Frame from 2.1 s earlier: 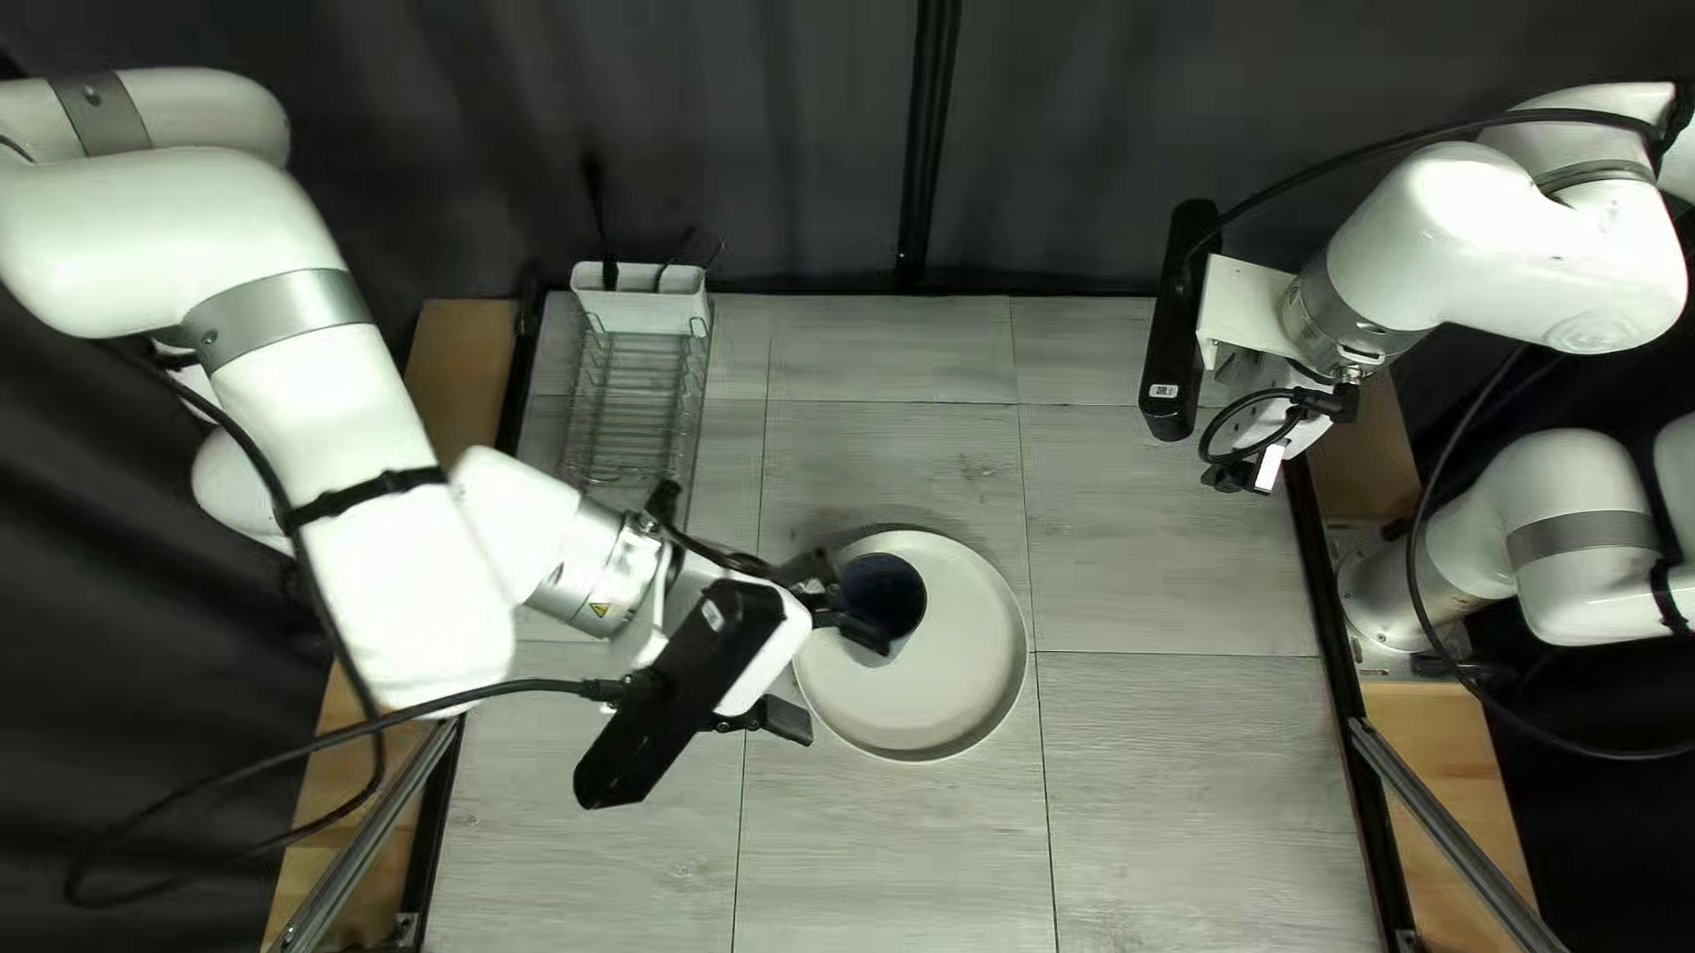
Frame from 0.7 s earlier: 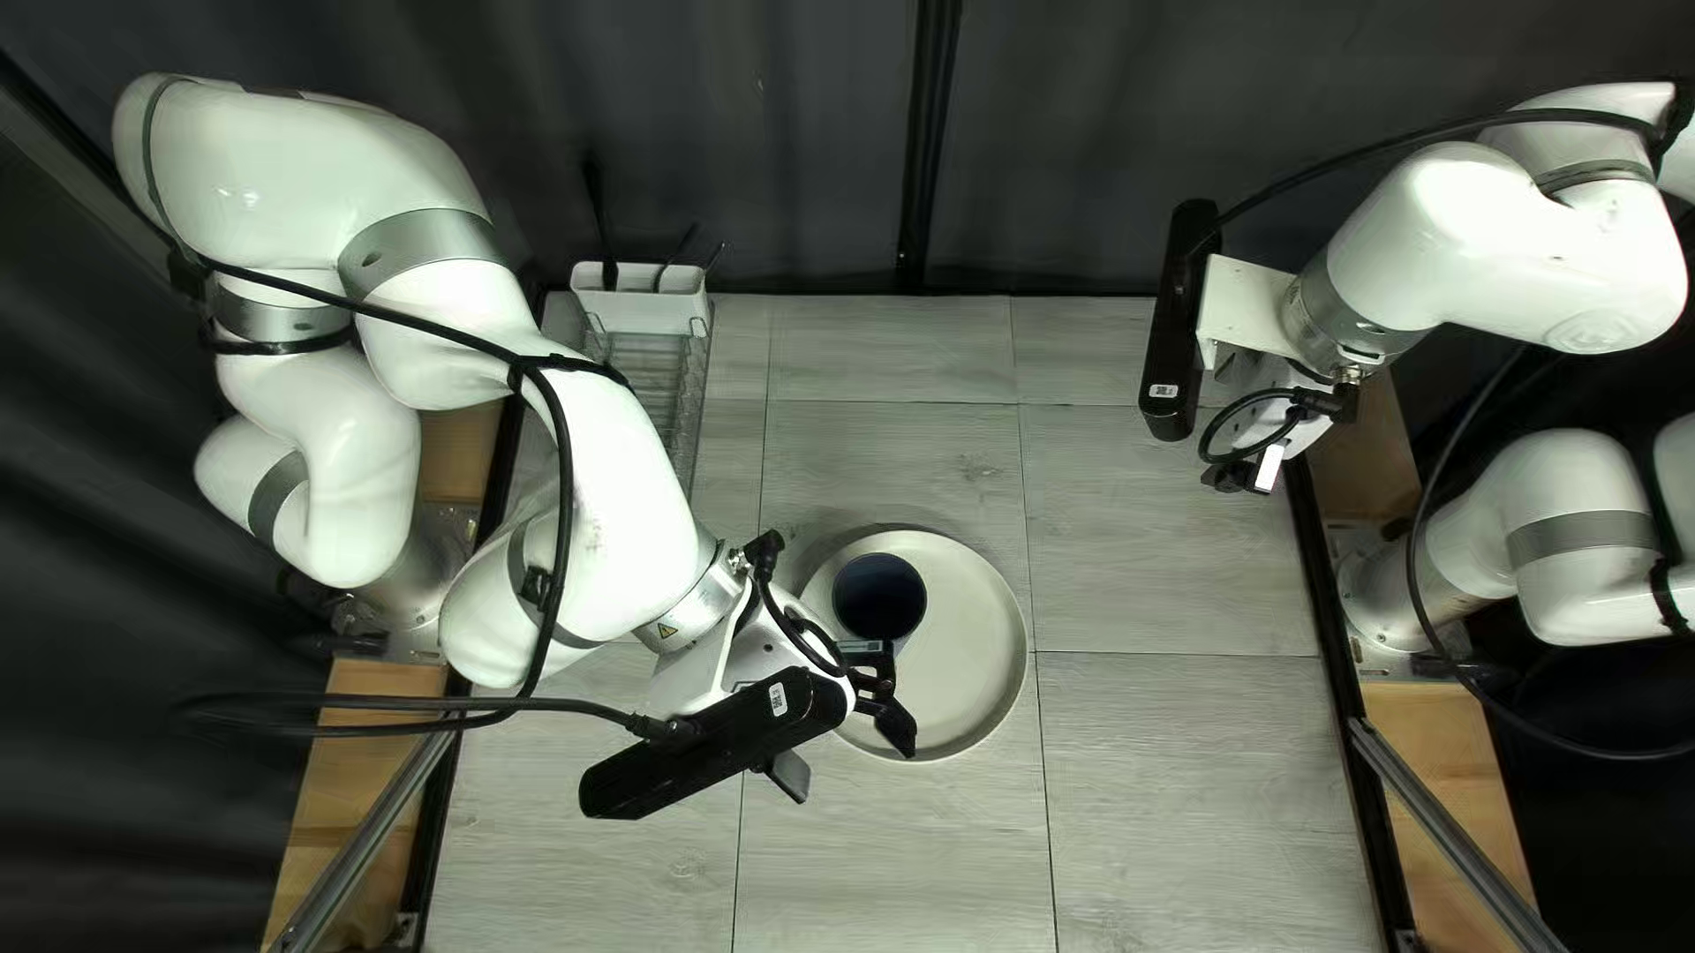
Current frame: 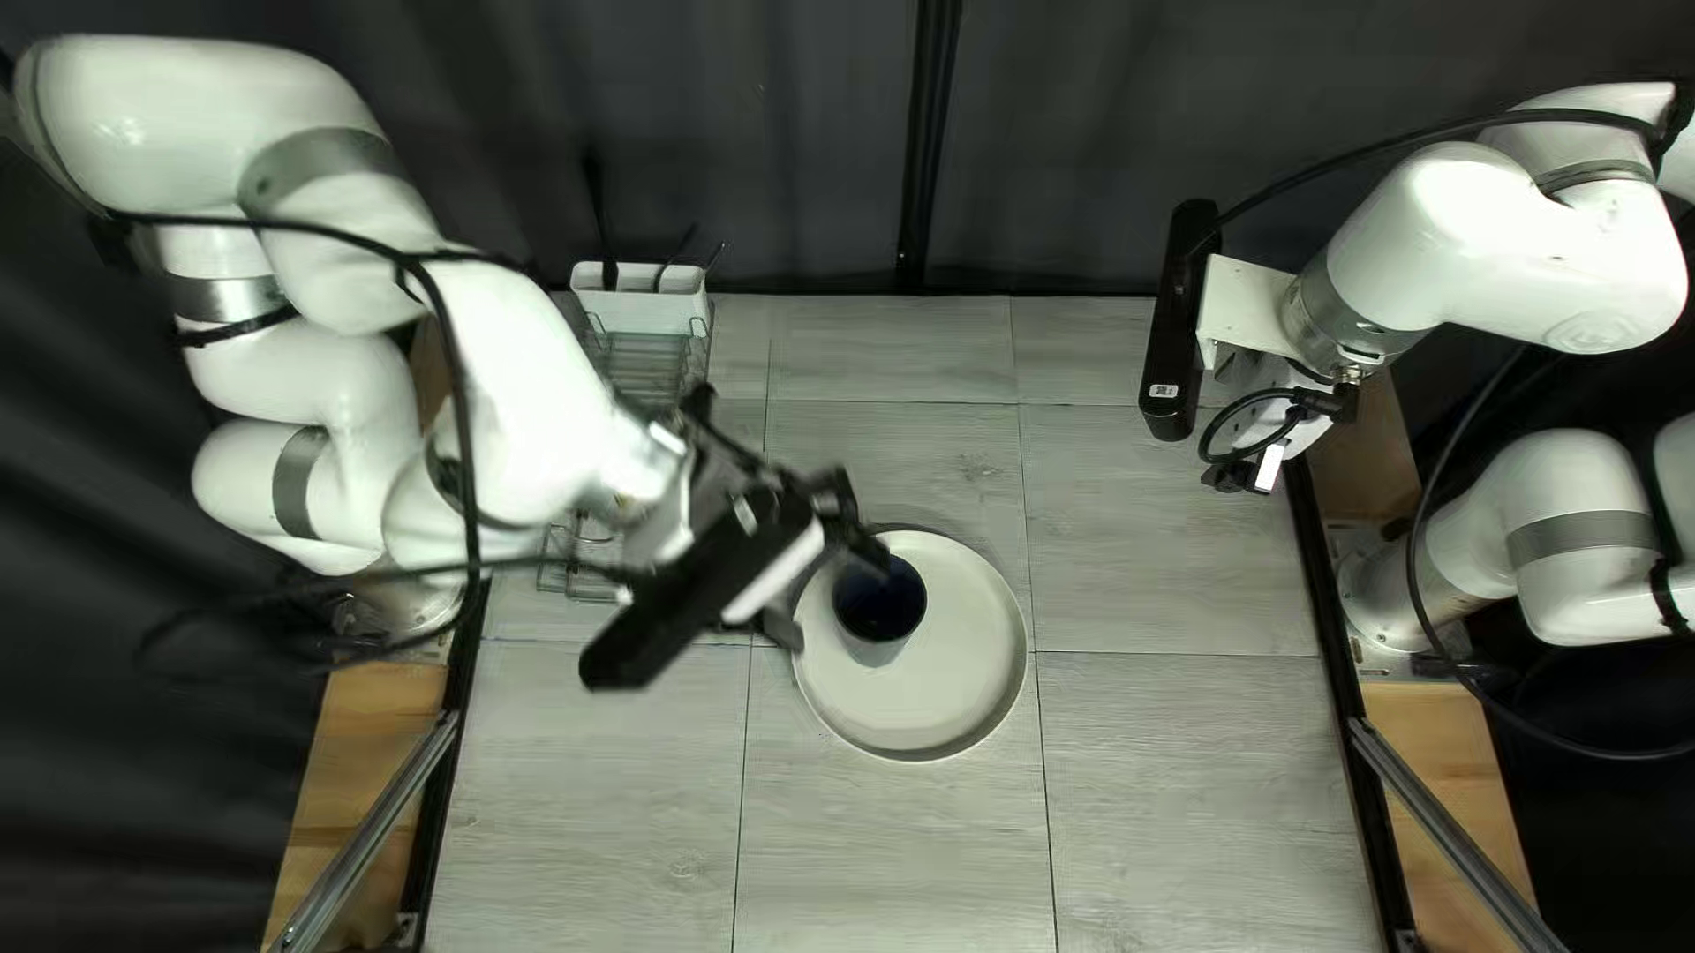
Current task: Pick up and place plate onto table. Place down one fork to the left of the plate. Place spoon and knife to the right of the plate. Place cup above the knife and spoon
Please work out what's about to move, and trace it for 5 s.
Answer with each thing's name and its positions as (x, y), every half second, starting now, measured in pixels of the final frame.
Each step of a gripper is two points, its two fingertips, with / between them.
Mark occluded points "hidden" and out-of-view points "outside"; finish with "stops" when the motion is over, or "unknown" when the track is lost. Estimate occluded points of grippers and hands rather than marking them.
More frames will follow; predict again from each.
robot's left gripper: (881, 549)/(802, 627) (888, 461)/(823, 542) (937, 517)/(873, 580) (957, 561)/(913, 581) (949, 564)/(900, 582) (908, 611)/(831, 615) (887, 623)/(781, 624) (831, 618)/(694, 626) (817, 619)/(667, 649) (817, 619)/(667, 649) (795, 509)/(676, 579)

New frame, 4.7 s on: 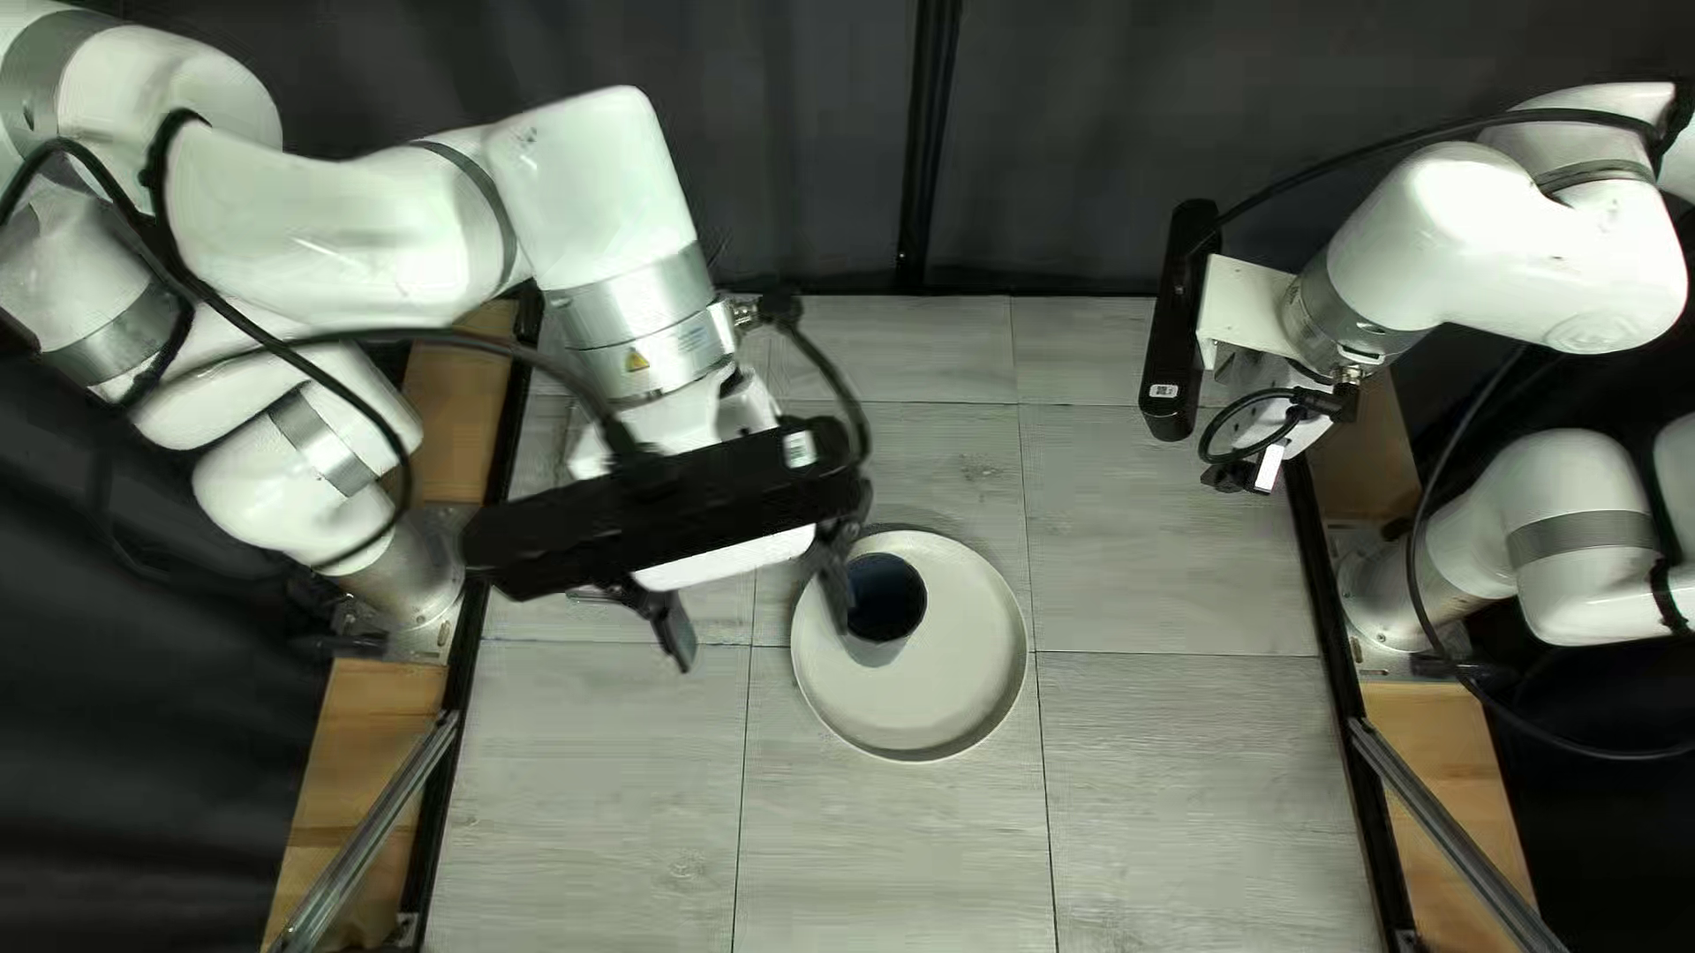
robot's left gripper: (834, 602)/(691, 641) (744, 449)/(643, 527) (733, 447)/(640, 530) (684, 296)/(625, 380) (673, 249)/(620, 326) (694, 209)/(646, 279) (711, 188)/(685, 254) (720, 188)/(708, 256) (716, 243)/(716, 243) (710, 238)/(710, 238) (705, 229)/(705, 229)

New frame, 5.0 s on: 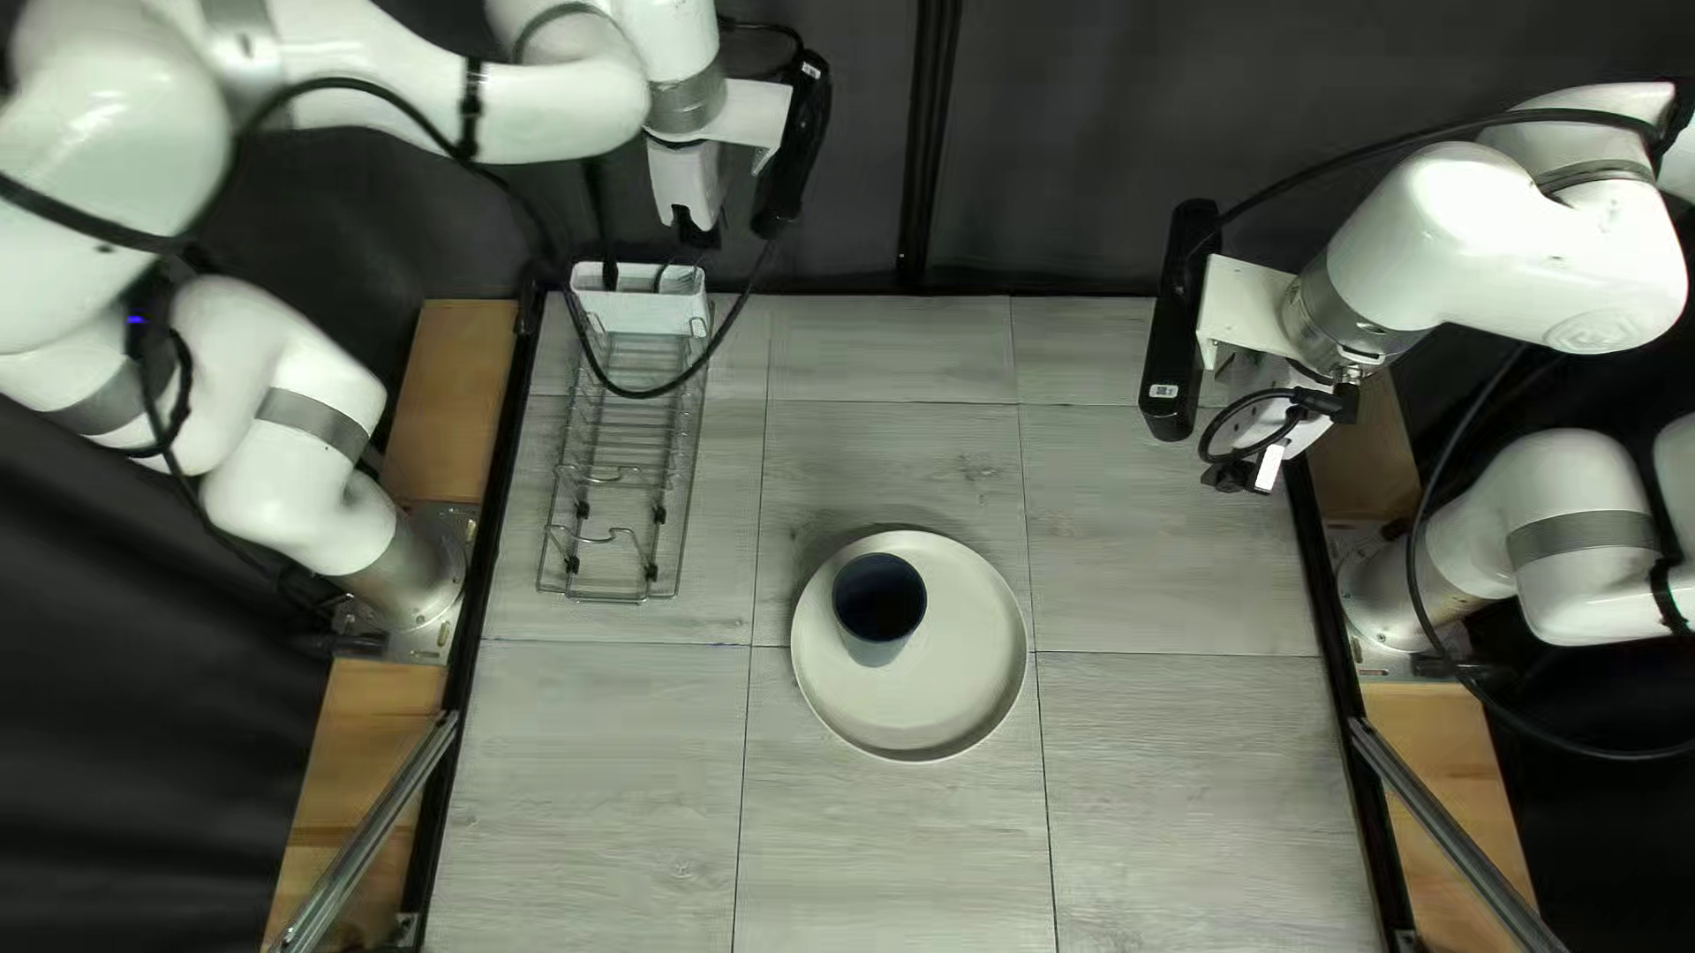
robot's left gripper: (706, 231)/(706, 231) (733, 278)/(733, 278) (758, 349)/(758, 349) (812, 443)/(812, 443) (816, 449)/(816, 449) (846, 486)/(846, 486) (829, 525)/(829, 525) (825, 581)/(825, 581) (849, 600)/(849, 600) (910, 593)/(800, 588) (876, 483)/(768, 492)

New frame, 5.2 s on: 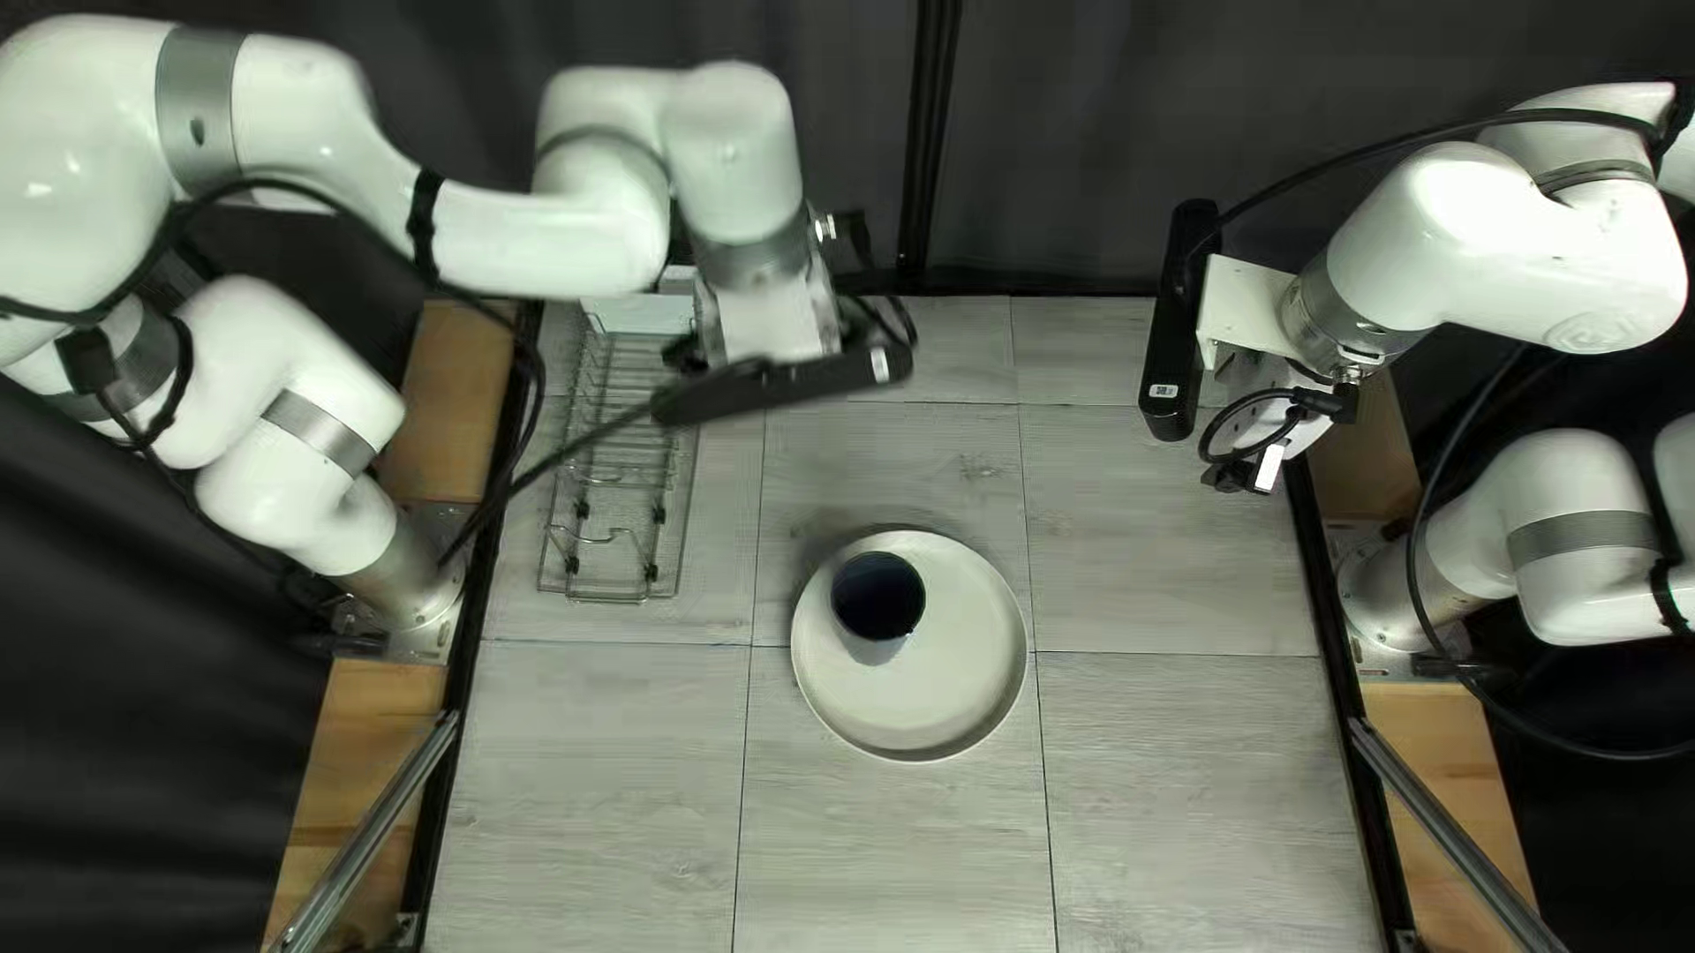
black spoon: hidden hidden hidden (667, 265) (681, 263) (682, 276) hidden hidden hidden (789, 421) (789, 421)
wire dish rack with white caddy: (628, 432) (628, 432) (628, 432) (628, 432) (647, 433) (664, 450) stops
black knife: hidden hidden hidden (601, 233) (624, 235) (637, 251) hidden (638, 259) stops
robot's left gripper: (827, 367)/(725, 387) (778, 258)/(691, 284) (743, 215)/(667, 242) (725, 215)/(659, 239) (691, 237)/(691, 237) (684, 230)/(684, 230) (680, 259)/(680, 259) (720, 356)/(720, 356) (727, 366)/(727, 366) (754, 401)/(754, 401) (754, 401)/(754, 401)

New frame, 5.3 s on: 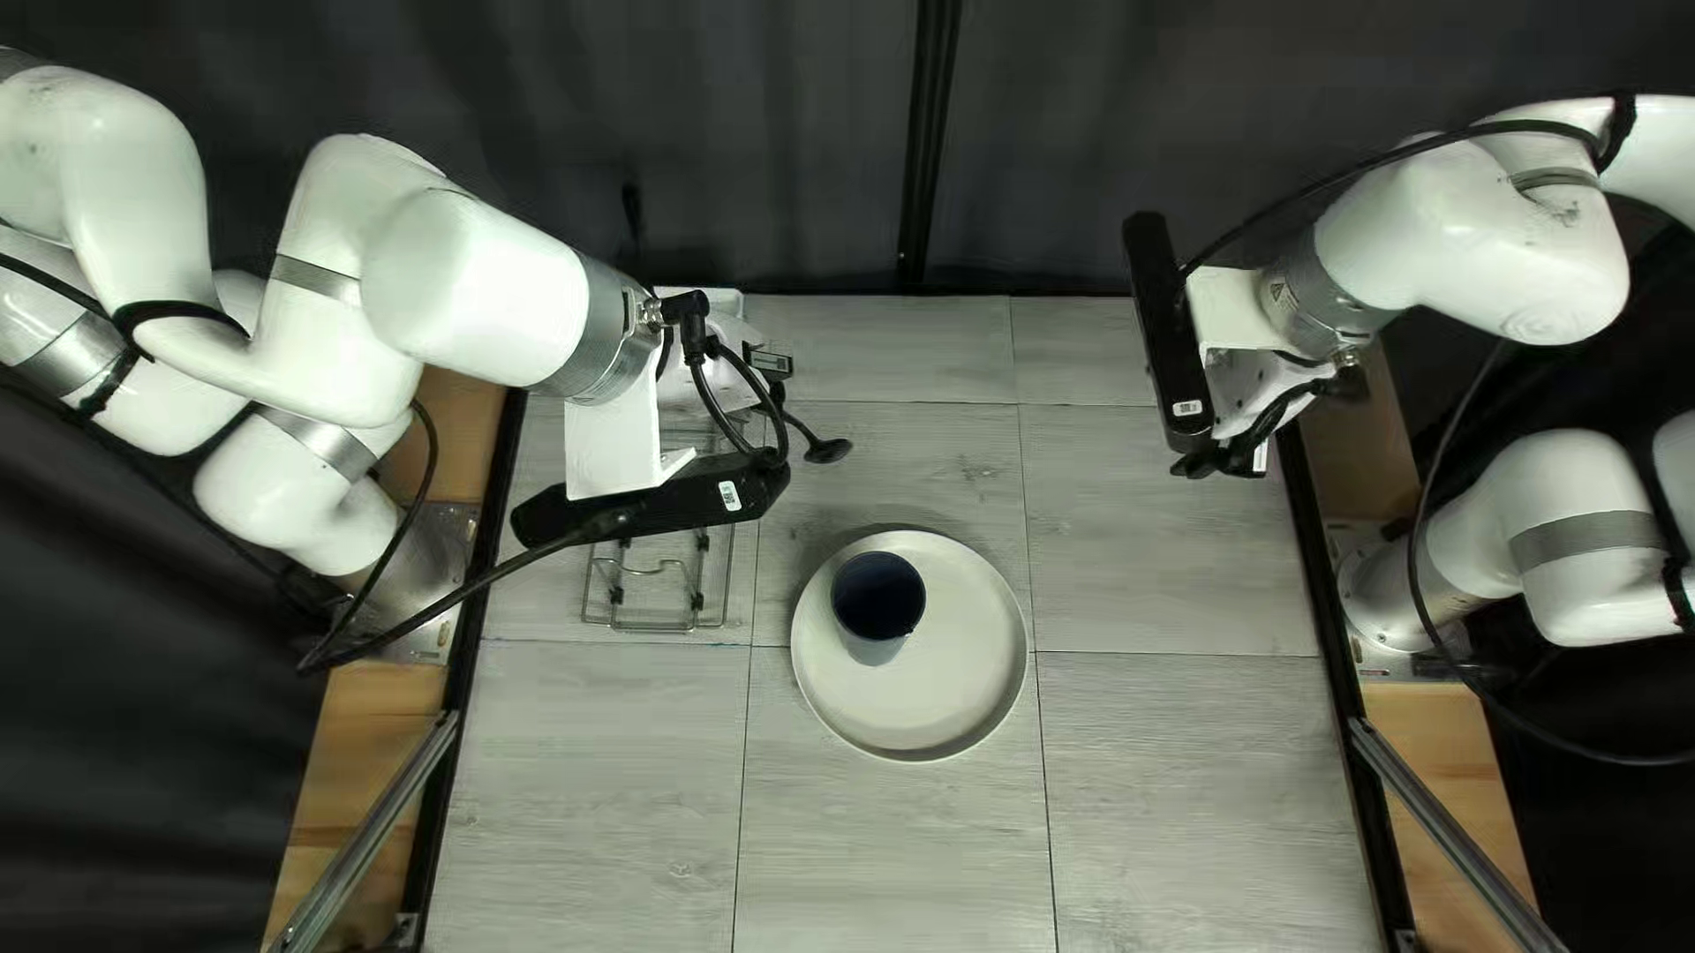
black spoon: (789, 421) (789, 421) (789, 421) (803, 430) (850, 461) (859, 469) (861, 471) (861, 471) (879, 473) (954, 481) (1014, 499)
robot's left gripper: (754, 401)/(754, 401) (754, 401)/(754, 401) (754, 401)/(754, 401) (771, 406)/(771, 406) (829, 454)/(829, 454) (833, 462)/(833, 462) (833, 462)/(833, 462) (833, 462)/(833, 462) (872, 473)/(779, 449) (850, 456)/(752, 436) (819, 417)/(714, 404)
robot's right gripper: (1188, 461)/(1164, 367) (1140, 434)/(1098, 349) (1084, 406)/(1031, 333) (1051, 393)/(990, 328) (1031, 422)/(960, 360) (983, 474)/(908, 411) (948, 509)/(873, 452) (908, 515)/(906, 514) (895, 504)/(895, 504) (953, 483)/(953, 483) (1031, 515)/(1031, 515)

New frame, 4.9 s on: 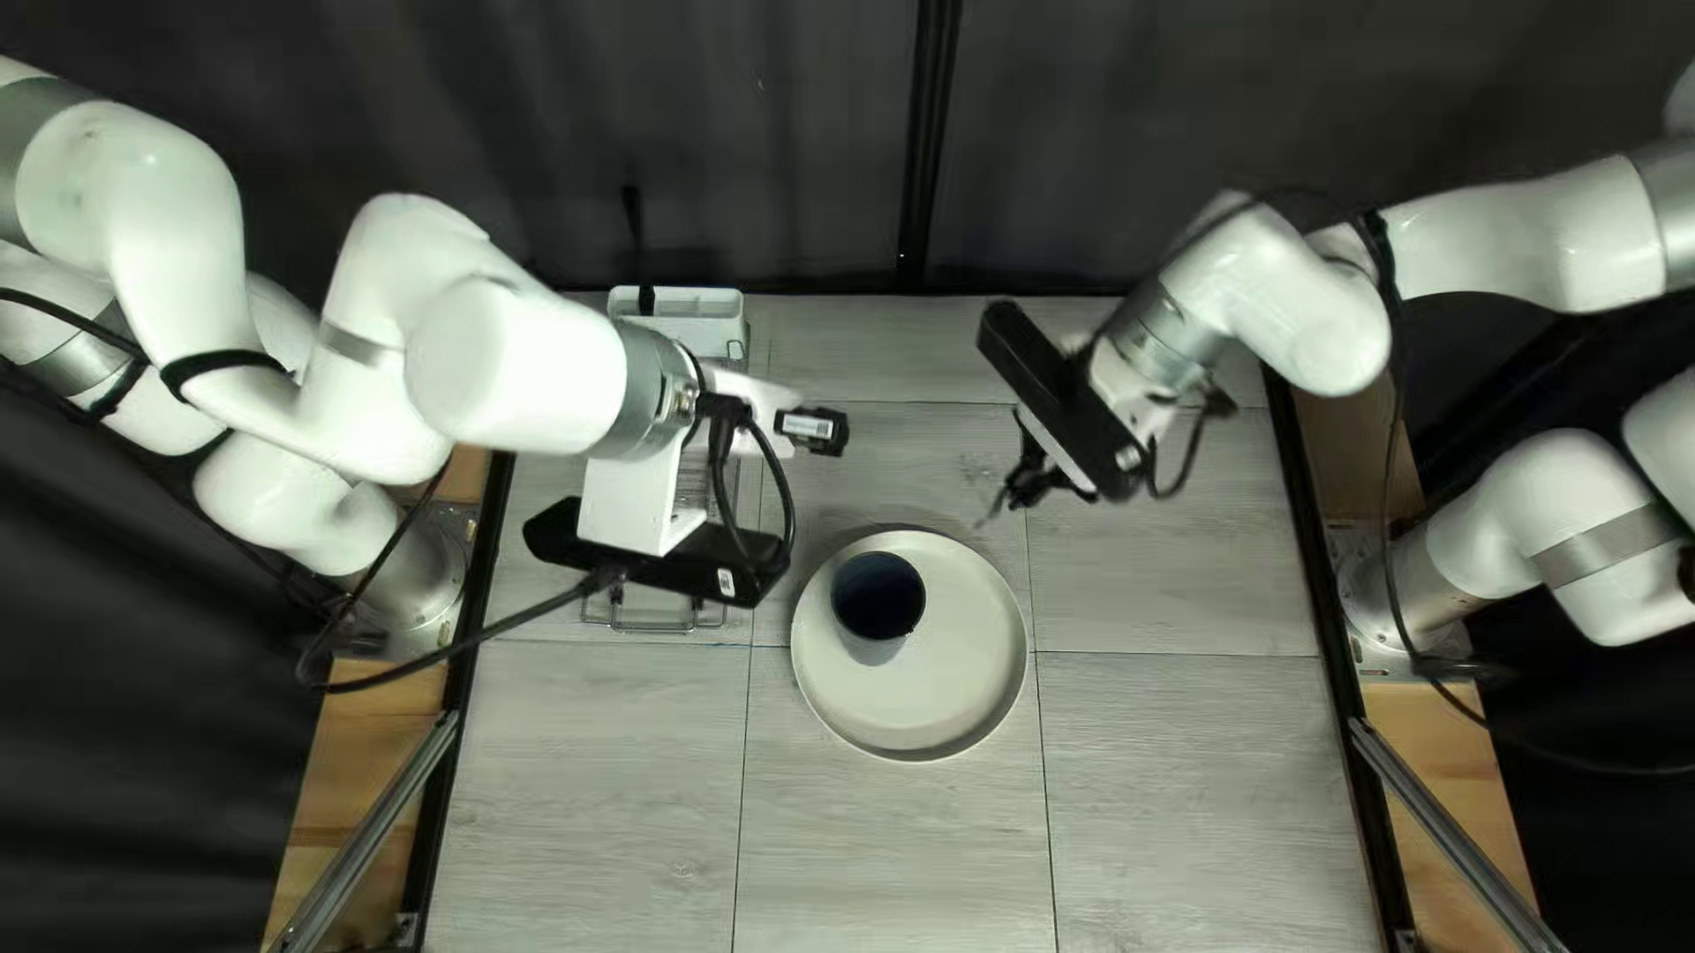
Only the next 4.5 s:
black spoon: (1012, 487) (1022, 538) (1005, 618) (999, 650) (968, 687) (930, 707) stops
robot's left gripper: (827, 433)/(724, 418) (806, 385)/(697, 376) (806, 384)/(697, 376) (806, 384)/(697, 376) (806, 384)/(697, 376) (806, 384)/(697, 376) (806, 384)/(697, 376) (806, 384)/(697, 376) (792, 359)/(676, 368) (736, 348)/(616, 385)
robot's right gripper: (1021, 497)/(1021, 497) (1041, 526)/(1041, 526) (1032, 587)/(1032, 587) (1019, 614)/(1019, 614) (993, 659)/(970, 629) (1010, 689)/(958, 625) (1013, 686)/(958, 610) (991, 695)/(934, 608) (1015, 671)/(955, 583) (1030, 661)/(974, 570)

